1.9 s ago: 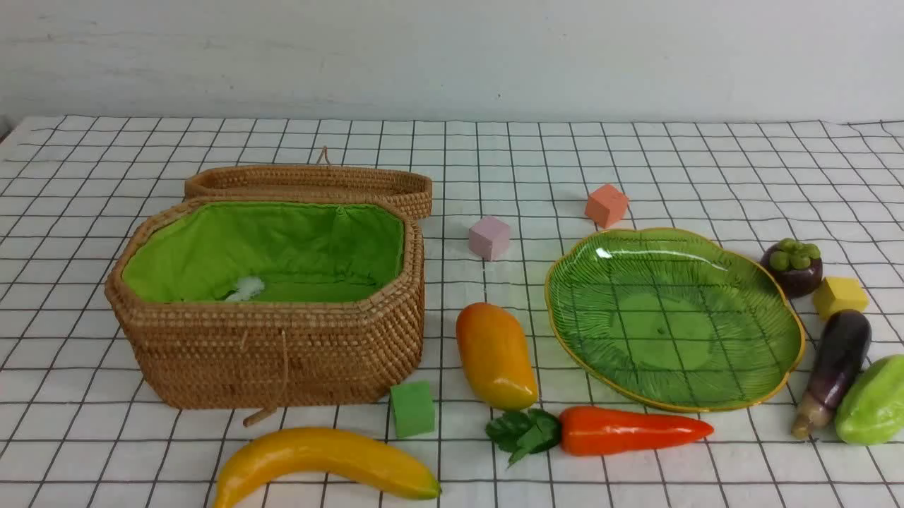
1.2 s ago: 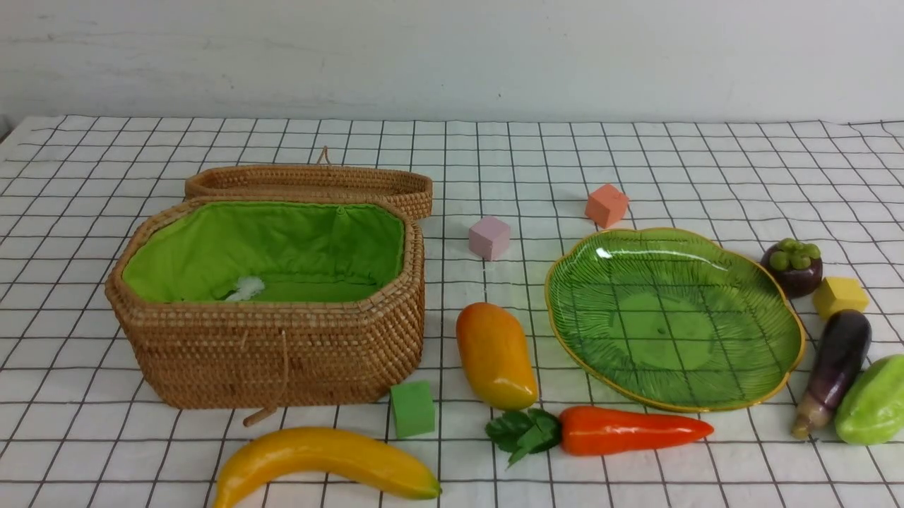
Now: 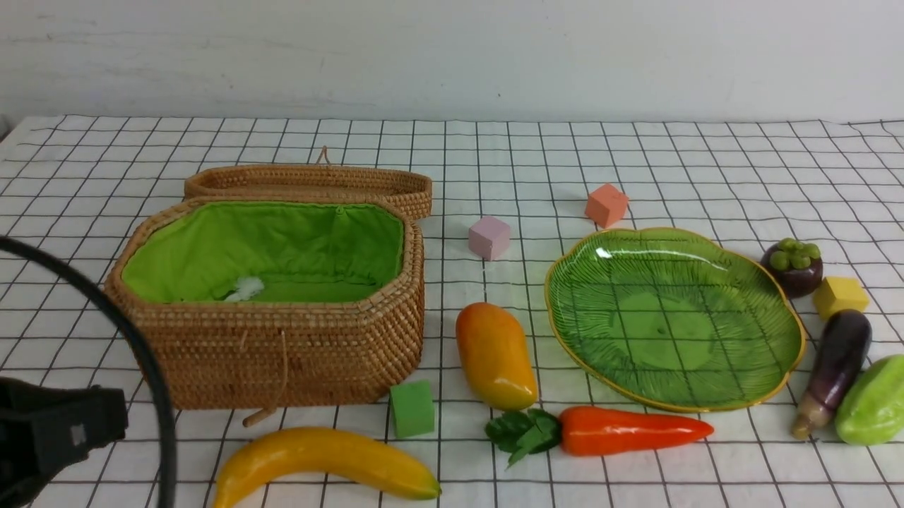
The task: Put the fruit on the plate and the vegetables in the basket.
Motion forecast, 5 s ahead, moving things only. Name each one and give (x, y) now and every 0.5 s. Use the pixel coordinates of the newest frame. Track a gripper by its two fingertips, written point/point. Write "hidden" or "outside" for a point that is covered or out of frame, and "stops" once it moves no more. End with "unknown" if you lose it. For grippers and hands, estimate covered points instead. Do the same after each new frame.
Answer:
yellow banana: (322, 460) (322, 460) (322, 460) (322, 460) (330, 494) (429, 442) (549, 366) (670, 296) (664, 302) (658, 308) (655, 310)
robot's left gripper: (118, 416)/(118, 416) outside (324, 504)/(324, 505) (386, 430)/(388, 507) (371, 479)/outside (363, 492)/outside (442, 383)/(456, 424) (708, 250)/(730, 282) (727, 230)/(751, 263) (709, 218)/(744, 266) (719, 248)/(760, 271)

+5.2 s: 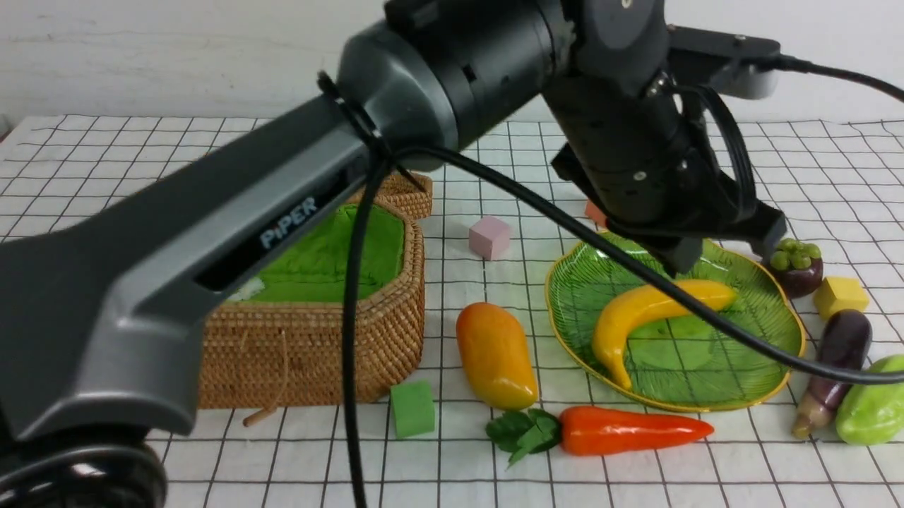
orange mango: (496, 356) (496, 356) (496, 357) (495, 358) (495, 355) (503, 357) (505, 353) (506, 340) (584, 319) (715, 299) (705, 351)
robot's left gripper: (679, 256)/(679, 256) (536, 341)/(537, 341) (486, 323)/(551, 346) (482, 326)/(533, 345) (475, 326)/(524, 344) (469, 325)/(532, 348) (465, 359)/(522, 384) (460, 361)/(509, 383) (596, 275)/(654, 301) (684, 310)/(733, 345) (674, 292)/(727, 334)

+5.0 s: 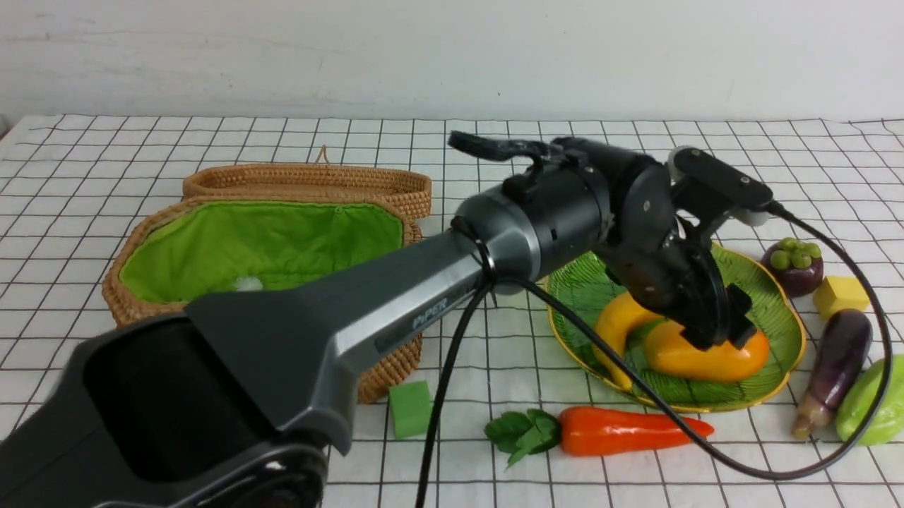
carrot with green leaves: (600, 432) (600, 432) (600, 432) (606, 436) (571, 429) (424, 250) (227, 230) (219, 298) (240, 309) hidden hidden
robot's left gripper: (674, 292)/(727, 334) (583, 306)/(583, 306) (577, 400)/(603, 456) (594, 418)/(611, 472) (564, 442)/(573, 487) (373, 223)/(389, 275) (199, 187)/(210, 232) (195, 165)/(214, 232) (318, 249)/(318, 249) (270, 451)/(270, 451) (210, 385)/(210, 385)
robot's right gripper: outside outside outside outside outside outside outside outside (864, 346)/(898, 330) outside (889, 351)/outside

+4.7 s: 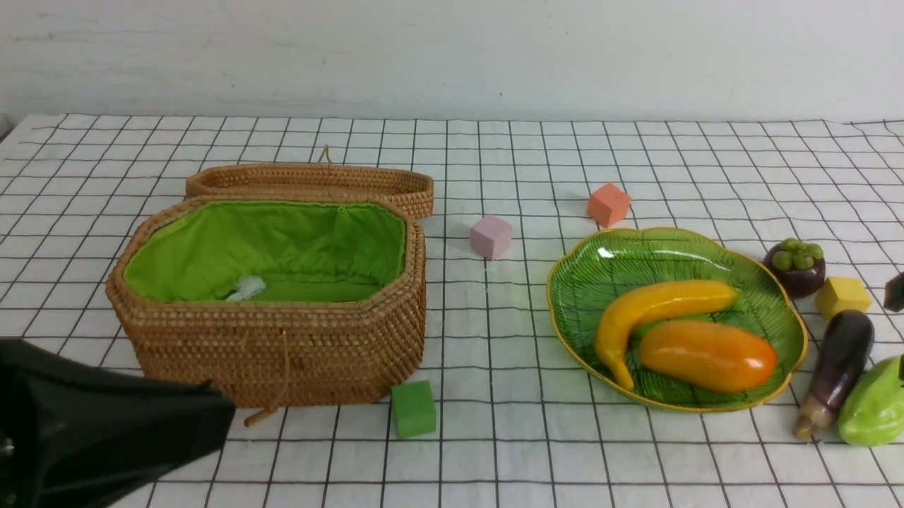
light green gourd: (879, 401) (883, 401) hidden hidden (609, 239) (405, 264) (321, 276) (318, 279) stops
purple eggplant: (833, 370) (833, 370) (833, 370) (833, 370) (833, 370) (833, 370) (833, 370) (833, 370) (833, 370) (839, 372) (655, 221)
robot's left gripper: (219, 411)/(219, 411) (210, 386)/(210, 386) (207, 394)/(207, 394) (169, 409)/(169, 409) (120, 393)/(120, 393) (51, 359)/(51, 359) (101, 343)/(101, 343) (162, 265)/(162, 265) (151, 290)/(151, 290) (149, 307)/(150, 307) (124, 347)/(125, 347)
robot's right gripper: (897, 367)/outside (867, 362)/outside (869, 394)/outside (813, 194)/(866, 213) (515, 177)/(558, 181) (265, 171)/(313, 147) (474, 89)/(515, 80) (874, 260)/(880, 260) (821, 327)/(873, 355) (816, 342)/(863, 363) (841, 244)/(895, 263)

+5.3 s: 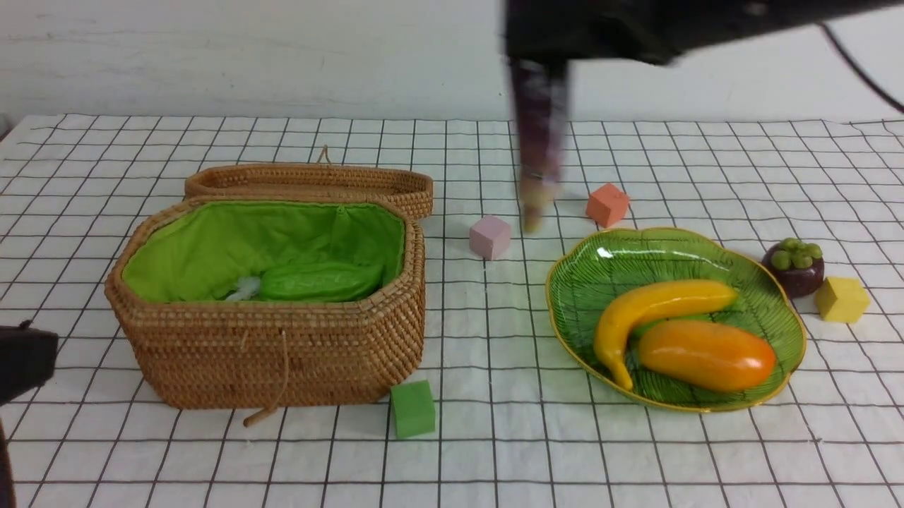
purple eggplant: (537, 124) (251, 162) (264, 289) stops
dark purple mangosteen: (792, 268) (792, 268) (792, 268) (792, 268) (792, 268) (796, 270) (804, 258) (762, 235) (644, 238) (623, 266) (620, 270)
robot's left gripper: (42, 346)/(44, 347) outside (87, 243)/(90, 244) (143, 175)/(145, 175) (184, 218)/(187, 219) (186, 234)/(188, 235) (179, 250)/(182, 252) (168, 270)/(171, 272) (153, 294)/(156, 296) (125, 301)/(129, 303) outside
robot's right gripper: (479, 31)/(524, 36) (214, 148)/(254, 116) (473, 83)/(512, 64) (828, 157)/(832, 157) (760, 217)/(823, 227) (761, 252)/(817, 261) (756, 268)/(807, 277) (735, 187)/(787, 198) (594, 234)/(642, 237) (631, 184)/(669, 185) (812, 215)/(819, 215)

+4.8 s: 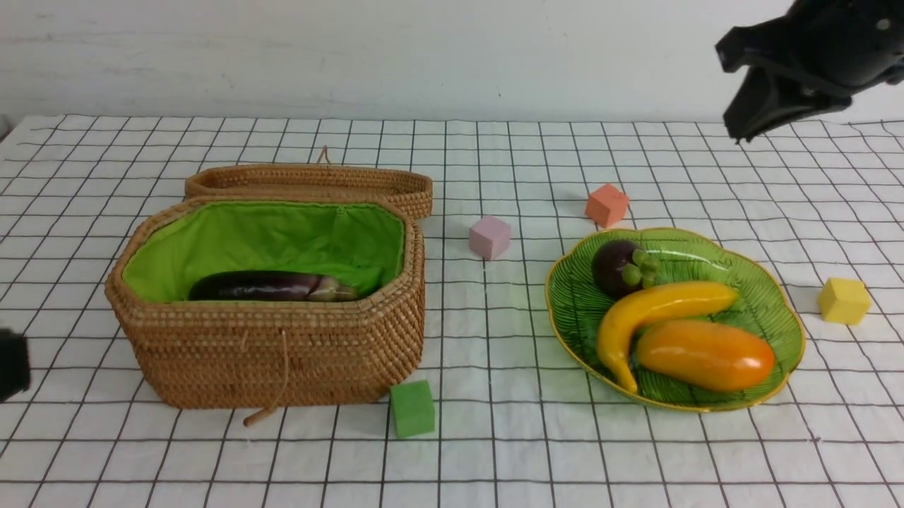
robot's left gripper: (16, 353)/(19, 355) (42, 494)/(45, 496) (41, 482)/(45, 487) (40, 482)/(46, 488) (39, 481)/(47, 488) (38, 480)/(48, 490) (37, 479)/(49, 490) (63, 474)/(63, 474) outside outside outside
robot's right gripper: (730, 128)/(739, 128) outside outside outside outside stops

